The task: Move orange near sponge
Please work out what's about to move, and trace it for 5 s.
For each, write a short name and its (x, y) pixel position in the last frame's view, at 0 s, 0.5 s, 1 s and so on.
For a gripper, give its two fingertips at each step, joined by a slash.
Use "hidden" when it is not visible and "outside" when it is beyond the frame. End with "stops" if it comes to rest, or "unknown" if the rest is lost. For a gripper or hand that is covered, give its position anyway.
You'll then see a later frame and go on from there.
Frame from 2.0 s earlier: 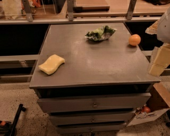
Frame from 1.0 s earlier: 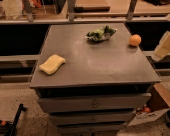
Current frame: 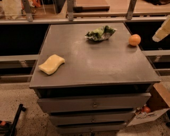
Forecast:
orange: (135, 40) (135, 40) (135, 40) (135, 40) (135, 40) (133, 40) (127, 41) (128, 40) (129, 37) (124, 33) (114, 33)
robot gripper with cream fingers: (155, 39)/(169, 11) (146, 42)/(167, 17) (137, 44)/(158, 23) (128, 46)/(148, 28) (123, 47)/(141, 31) (120, 47)/(134, 34) (122, 45)/(124, 38) (123, 44)/(125, 37) (124, 41)/(126, 34) (120, 39)/(122, 31) (109, 39)/(112, 31)

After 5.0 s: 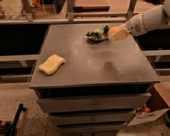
orange: (114, 33) (100, 35) (92, 37) (86, 40) (77, 47) (69, 51) (66, 53) (67, 54) (68, 54) (69, 56) (70, 57)
robot gripper with cream fingers: (109, 39)/(112, 31) (96, 41)/(98, 32) (88, 44)/(90, 35) (82, 48)/(83, 38) (74, 54)/(74, 44) (67, 59)/(66, 49) (63, 60)/(63, 51) (64, 61)/(64, 52) (65, 62)/(65, 52) (66, 63)/(66, 54) (67, 64)/(67, 55)

